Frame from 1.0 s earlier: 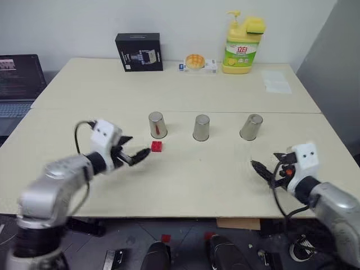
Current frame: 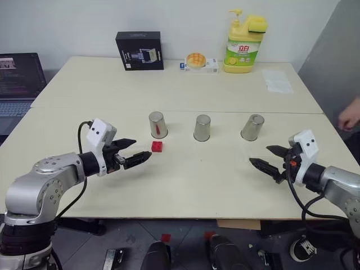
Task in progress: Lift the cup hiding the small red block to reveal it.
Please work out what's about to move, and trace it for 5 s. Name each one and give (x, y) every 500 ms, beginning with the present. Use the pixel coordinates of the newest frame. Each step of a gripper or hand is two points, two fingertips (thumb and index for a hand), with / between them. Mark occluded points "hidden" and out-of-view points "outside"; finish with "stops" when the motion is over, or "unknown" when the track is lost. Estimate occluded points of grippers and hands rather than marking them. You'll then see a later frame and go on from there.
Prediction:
metal cup: (159, 124) (159, 124) (159, 124) (156, 132) (153, 142) (208, 131) (208, 131) (207, 131) (205, 130) (206, 130) (214, 129)
metal cup: (203, 128) (203, 128) (203, 128) (203, 128) (203, 128) (174, 127) (161, 127) stops
left gripper: (137, 141)/(152, 153) (130, 148)/(146, 159) (129, 143)/(145, 155) (128, 143)/(144, 155) (127, 143)/(143, 155) (128, 142)/(143, 155) (128, 141)/(143, 154) (135, 145)/(150, 159) (146, 146)/(160, 163) (151, 148)/(165, 166) (151, 148)/(165, 167)
right gripper: (266, 147)/(249, 159) (259, 145)/(244, 157) (259, 145)/(244, 157) (259, 145)/(243, 157) (260, 145)/(244, 157) (260, 144)/(244, 157) (260, 144)/(244, 157) (242, 138)/(226, 149) (224, 130)/(207, 139) (213, 124)/(196, 131) (220, 126)/(203, 133)
hand on the left: outside outside outside outside (202, 116)/(192, 115) (167, 117)/(157, 118) (159, 117)/(151, 119) outside outside outside outside
hand on the right: (346, 128)/(340, 127) (341, 130)/(334, 128) (344, 106)/(335, 104) (229, 107)/(217, 107) (162, 145)/(143, 146) (217, 136)/(197, 135) (217, 140)/(200, 134) outside outside outside outside

